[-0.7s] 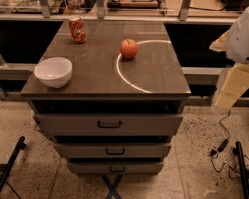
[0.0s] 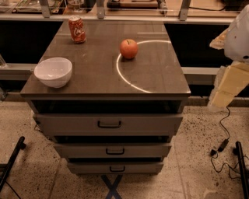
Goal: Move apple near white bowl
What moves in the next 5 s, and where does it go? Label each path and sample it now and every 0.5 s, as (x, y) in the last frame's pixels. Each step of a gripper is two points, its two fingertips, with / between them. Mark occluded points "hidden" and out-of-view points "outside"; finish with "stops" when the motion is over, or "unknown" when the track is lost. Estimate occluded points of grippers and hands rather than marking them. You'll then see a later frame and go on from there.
red apple: (129, 49) (129, 49) (129, 49) (129, 49) (129, 49) (129, 49) (129, 49) (128, 49) (127, 48) (125, 46) (121, 44)
robot gripper with yellow fingers: (212, 109)/(210, 45) (189, 83)/(190, 39) (166, 57)/(169, 32) (147, 40)/(151, 29) (134, 43)/(140, 32) (121, 45)/(129, 35) (115, 52)/(122, 40) (114, 56)/(121, 44) (116, 54)/(121, 43) (117, 52)/(121, 40) (114, 52)/(117, 38)

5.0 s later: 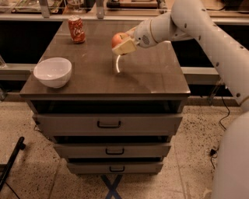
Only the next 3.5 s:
red apple: (121, 44) (105, 54) (89, 65) (82, 68) (82, 69) (82, 70) stops
robot gripper with yellow fingers: (114, 52)/(117, 38) (100, 64)/(101, 49) (87, 76)/(84, 60) (79, 79)/(77, 63) (79, 80)/(77, 64) (79, 82)/(78, 63) (83, 88)/(82, 56) (96, 80)/(93, 46)

